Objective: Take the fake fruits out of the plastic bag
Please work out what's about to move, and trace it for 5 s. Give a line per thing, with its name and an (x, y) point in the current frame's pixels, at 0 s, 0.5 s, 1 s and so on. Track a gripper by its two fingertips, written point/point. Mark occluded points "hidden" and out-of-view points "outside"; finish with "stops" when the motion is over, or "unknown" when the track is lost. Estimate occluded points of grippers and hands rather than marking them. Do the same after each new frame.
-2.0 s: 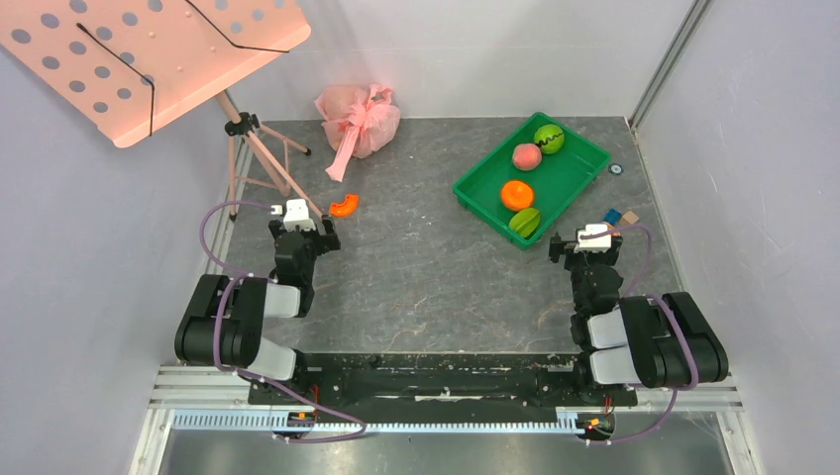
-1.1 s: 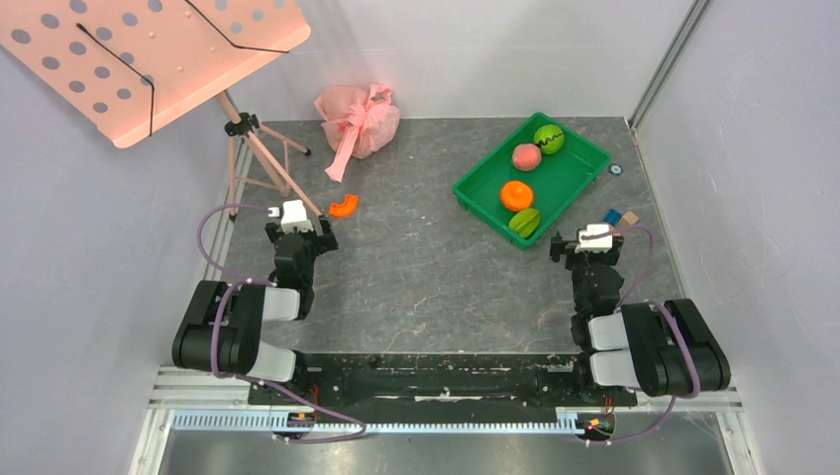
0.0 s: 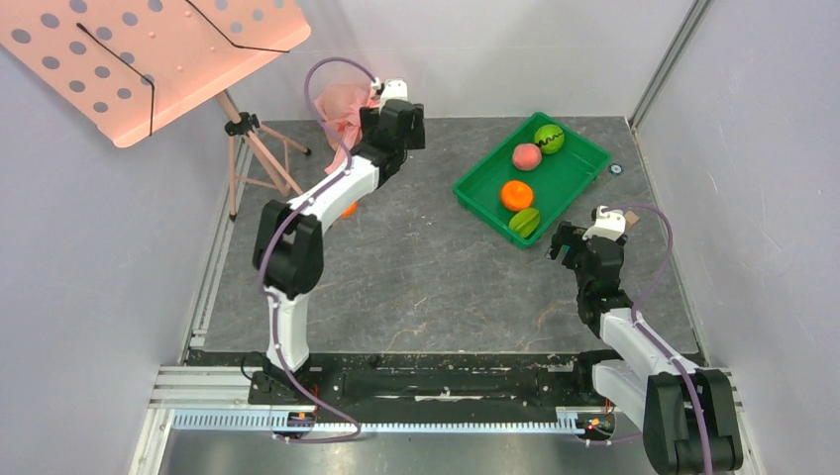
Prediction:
pink plastic bag: (358, 122) (358, 122) (360, 126) (365, 131) (392, 142) (390, 216) (410, 240) (425, 257) stops
robot's left gripper: (376, 134)/(411, 131) (349, 114)/(382, 112) (348, 121)/(373, 119) (369, 120)/(369, 120) (366, 103)/(367, 103) (392, 182)/(392, 182) (396, 209)/(432, 214) (371, 197)/(404, 194) (395, 216)/(419, 214) (409, 224)/(428, 224) (414, 222)/(414, 222)
robot's right gripper: (554, 236)/(591, 244) (550, 241)/(587, 248) (549, 242)/(585, 248) (551, 236)/(588, 242) (551, 228)/(588, 232) (534, 231)/(570, 228) (528, 235)/(562, 226) (469, 272)/(499, 250) (438, 273)/(470, 252) (446, 261)/(481, 243) (433, 274)/(465, 252)

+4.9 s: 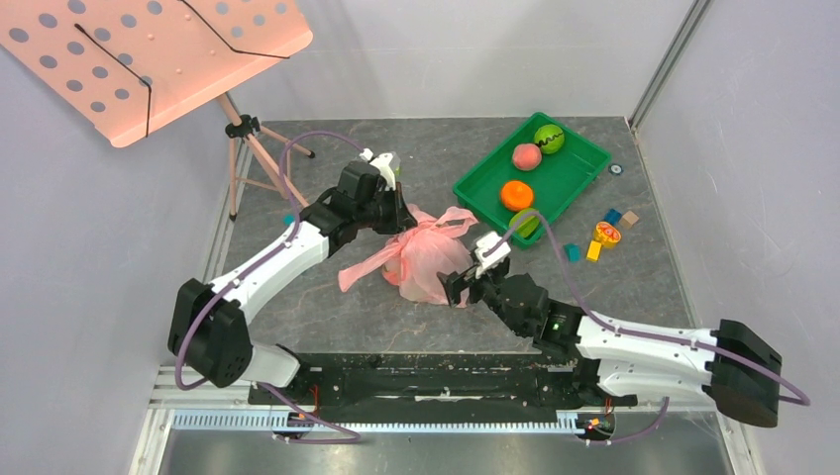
robot's left gripper: (415, 223)/(415, 223) (412, 222)/(412, 222) (411, 223)/(411, 223) (400, 225)/(400, 225) (388, 233)/(388, 233) (381, 238)/(381, 238) stops
robot's right gripper: (437, 273)/(470, 251) (406, 262)/(436, 243) (403, 251)/(422, 240) (432, 245)/(432, 245) (471, 242)/(471, 242) (503, 247)/(503, 247) (488, 261)/(523, 248) (456, 273)/(476, 237) (438, 260)/(450, 223) (433, 250)/(440, 221) (439, 245)/(441, 236)

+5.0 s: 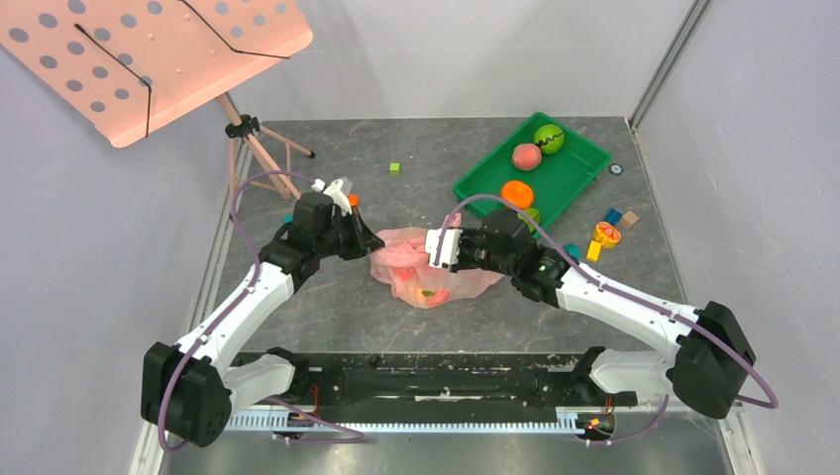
robot's left gripper: (382, 243)/(382, 243) (382, 243)/(382, 243) (382, 243)/(382, 243) (369, 238)/(392, 235) (374, 215)/(403, 236) (381, 234)/(401, 272) (398, 230)/(411, 269) (402, 234)/(403, 237) (396, 227)/(396, 227) (390, 203)/(390, 203) (392, 208)/(392, 208)
robot's right gripper: (439, 246)/(441, 235) (447, 235)/(447, 235) (471, 231)/(471, 231) (484, 228)/(485, 228) (481, 225)/(481, 225) (477, 227)/(477, 226) (476, 228)/(476, 228) (477, 228)/(477, 228) (482, 227)/(482, 227) (473, 197)/(473, 197) (481, 194)/(481, 194)

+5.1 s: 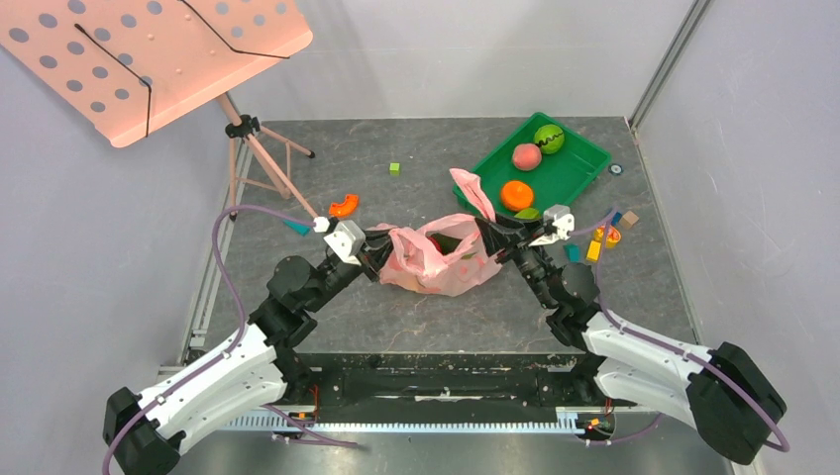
pink plastic bag: (438, 252) (433, 261) (430, 264) (428, 264) (426, 262) (415, 239) (402, 223) (412, 238) (411, 205) (408, 236) (408, 241)
robot's left gripper: (403, 228)/(403, 229) (406, 244)/(413, 255) (403, 257)/(416, 283) (401, 245)/(421, 284) (396, 236)/(414, 259) (387, 195)/(389, 196) (383, 193)/(383, 193) (378, 222)/(378, 222) (378, 164)/(378, 164) (380, 217)/(380, 217) (378, 224)/(386, 228)
robot's right gripper: (475, 217)/(485, 211) (452, 230)/(476, 207) (437, 234)/(452, 211) (433, 238)/(449, 214) (436, 225)/(440, 218) (414, 170)/(414, 170) (430, 196)/(430, 196) (451, 208)/(451, 208) (427, 142)/(427, 142) (443, 216)/(457, 204) (447, 235)/(456, 222)

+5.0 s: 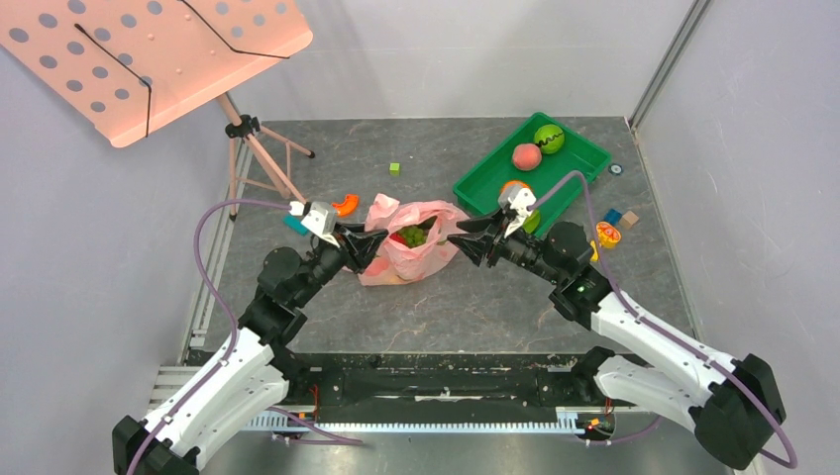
robot's right gripper: (448, 235)/(455, 224) (434, 250)/(434, 250) (413, 247)/(413, 247) (393, 242)/(393, 242) (393, 225)/(393, 225) (410, 206)/(410, 206) (426, 214)/(426, 214) (420, 186)/(421, 185) (406, 150)/(408, 148) (378, 166)/(378, 166) (389, 212)/(389, 212)

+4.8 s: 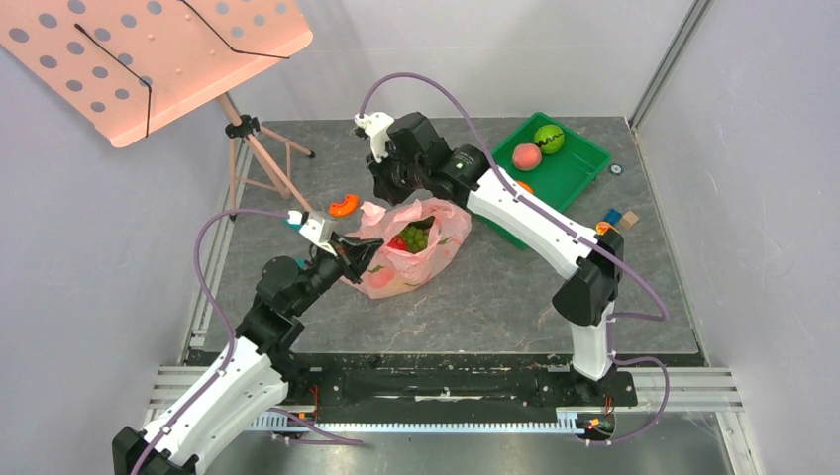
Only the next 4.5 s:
robot's left gripper: (382, 238)/(382, 238) (384, 239)/(384, 239) (384, 241)/(384, 241) (384, 241)/(384, 241) (384, 240)/(384, 240) (381, 241)/(381, 241) (354, 216)/(377, 225) (386, 176)/(386, 176) (436, 215)/(436, 215) (415, 238)/(415, 238)
robot's right gripper: (376, 193)/(377, 193) (407, 224)/(407, 224) (414, 241)/(414, 240) (395, 250)/(395, 250) (421, 249)/(421, 249) (444, 237)/(446, 236) (430, 238)/(432, 237) stops

